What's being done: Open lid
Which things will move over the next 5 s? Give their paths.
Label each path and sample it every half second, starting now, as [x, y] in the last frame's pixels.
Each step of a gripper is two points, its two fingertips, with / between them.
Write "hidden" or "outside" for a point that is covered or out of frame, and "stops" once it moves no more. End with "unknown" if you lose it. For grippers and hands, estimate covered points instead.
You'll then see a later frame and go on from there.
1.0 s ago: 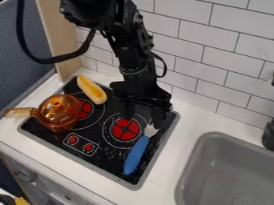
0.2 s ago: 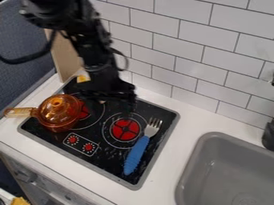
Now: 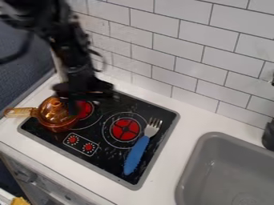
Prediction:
transparent orange pot lid: [59, 109] [59, 109] [59, 109] [59, 110] [59, 111] [67, 103] [94, 93] [120, 98] [128, 106] [131, 109] [132, 109]
black robot gripper: [73, 114]/[107, 113] [46, 117]/[78, 112] [39, 113]/[70, 107] [43, 112]/[68, 107] [47, 110]/[66, 107] [55, 101]/[71, 98] [82, 90]/[99, 88] [109, 94]/[125, 94] [119, 101]/[134, 102] [121, 104]/[139, 105] [115, 97]/[142, 98]

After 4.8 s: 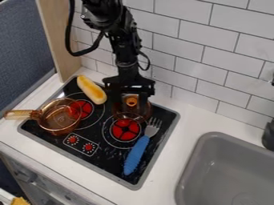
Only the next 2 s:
black robot gripper: [117, 105]/[143, 107] [112, 85]/[140, 85] [110, 80]/[139, 80] stops

